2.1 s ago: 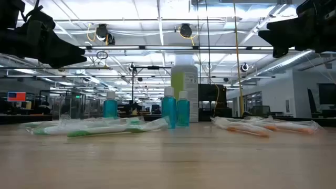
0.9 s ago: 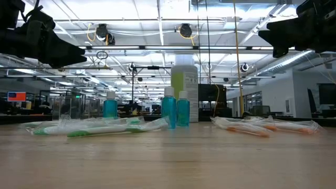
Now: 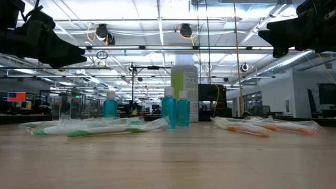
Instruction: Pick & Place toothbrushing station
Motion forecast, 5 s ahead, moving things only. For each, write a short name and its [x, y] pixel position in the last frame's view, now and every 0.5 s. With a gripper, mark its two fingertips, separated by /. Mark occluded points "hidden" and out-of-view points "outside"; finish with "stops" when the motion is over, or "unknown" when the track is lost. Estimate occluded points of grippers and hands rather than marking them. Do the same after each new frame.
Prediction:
robot's right gripper: [266, 41]/[260, 46] [266, 41]/[260, 46] [266, 41]/[260, 46] [266, 41]/[260, 46] [266, 41]/[260, 46] [266, 41]/[260, 46] [266, 41]/[260, 46] [266, 41]/[260, 46] [266, 40]/[260, 45] [266, 36]/[260, 45] [267, 34]/[260, 43]

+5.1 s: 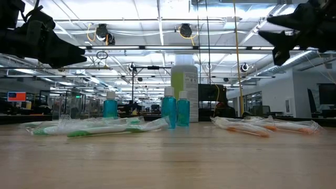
wrapped orange toothbrush: [281, 124] [281, 124] [282, 125] [278, 125] [249, 89] [214, 43] [206, 33] [200, 25] [196, 20] [198, 15] [200, 12]
wrapped orange toothbrush: [288, 127] [288, 127] [291, 127] [299, 127] [302, 128] stops
robot's left gripper: [87, 60]/[85, 53] [87, 60]/[85, 53] [87, 60]/[85, 53] [87, 60]/[85, 53] [87, 60]/[85, 53] [87, 58]/[85, 51] [88, 48]/[86, 32] [99, 50]/[97, 30] outside outside outside
robot's right gripper: [265, 37]/[259, 46] [283, 99]/[285, 102] [294, 129]/[296, 127] [290, 126]/[291, 126] [271, 108]/[271, 108] [224, 49]/[224, 49] [214, 35]/[214, 35] [209, 37]/[209, 37] [201, 31]/[201, 31] [201, 27]/[201, 27] [203, 21]/[203, 21]

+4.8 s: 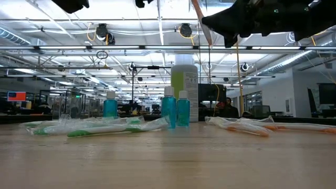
wrapped orange toothbrush: [200, 13] [200, 11] [200, 10] [200, 10] [200, 10] [200, 10] [186, 7] [173, 4] [151, 7] [105, 29] [94, 48]
robot's left gripper: outside outside outside outside outside outside outside outside outside [103, 1]/outside [95, 22]/[96, 22]
robot's right gripper: [203, 23]/[203, 23] [203, 21]/[203, 21] [203, 21]/[203, 21] [203, 22]/[203, 22] [203, 22]/[203, 22] [203, 21]/[203, 21] [203, 21]/[203, 21] [206, 20]/[203, 29] [221, 19]/[219, 30] [224, 19]/[221, 29] [222, 26]/[222, 32]

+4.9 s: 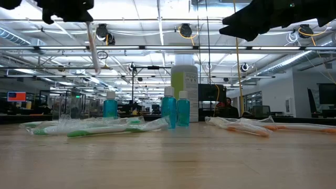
wrapped orange toothbrush: [92, 45] [98, 62] [103, 79] [102, 89] [99, 86] [93, 66] [76, 68] [64, 86] [63, 95] [61, 90] [64, 88]
robot's left gripper: [92, 20]/[93, 19] [100, 46]/[101, 45] [105, 61]/[106, 61] [104, 75]/[105, 75] [105, 80]/[106, 80] [107, 48]/[108, 48] [75, 43]/[76, 43] [64, 65]/[65, 65] [59, 72]/[62, 72] [57, 69]/[72, 67] [63, 53]/[79, 52]
robot's right gripper: [223, 23]/[221, 31] [220, 30]/[221, 35] [219, 35]/[221, 38] stops

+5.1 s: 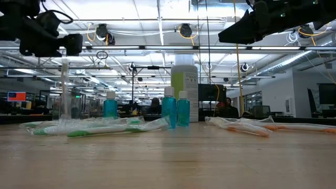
wrapped orange toothbrush: [65, 88] [67, 95] stops
wrapped orange toothbrush: [302, 128] [302, 128] [302, 128] [302, 128] [306, 128] [319, 130] [321, 130] [319, 129] [274, 102] [217, 55] [194, 33]
robot's left gripper: [62, 56]/[79, 55] [62, 65]/[78, 62] [86, 38]/[98, 34] [101, 44]/[111, 43] [102, 44]/[112, 41] [102, 43]/[113, 39] [102, 43]/[113, 39] [102, 43]/[113, 39] [110, 40]/[119, 31] [134, 20]/[139, 7] [167, 13]/outside
robot's right gripper: [220, 36]/[221, 39] [220, 36]/[221, 40] [230, 78]/[231, 79] [256, 111]/[256, 111] [301, 121]/[298, 122] outside/[335, 121] outside outside [283, 102]/[284, 102] [210, 53]/[210, 53] [195, 43]/[195, 43]

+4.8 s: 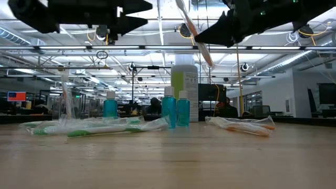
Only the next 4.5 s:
wrapped orange toothbrush: [195, 33] [194, 34] [193, 35] [187, 38] [126, 37] [87, 48] [64, 62] [57, 75] [55, 80] [53, 86]
robot's left gripper: [149, 21]/[154, 6] [182, 10]/outside [182, 8]/outside [182, 1]/[183, 1] [132, 8]/[132, 8] [85, 22]/[86, 22] [65, 35]/[65, 35] [57, 54]/[57, 53] [54, 67]/[55, 67] [48, 70]/[59, 69]
robot's right gripper: [197, 40]/[197, 40] [195, 43]/[195, 43] [195, 42]/[195, 43] [197, 43]/[197, 45] [216, 33]/[218, 35] [224, 42]/[227, 42] stops

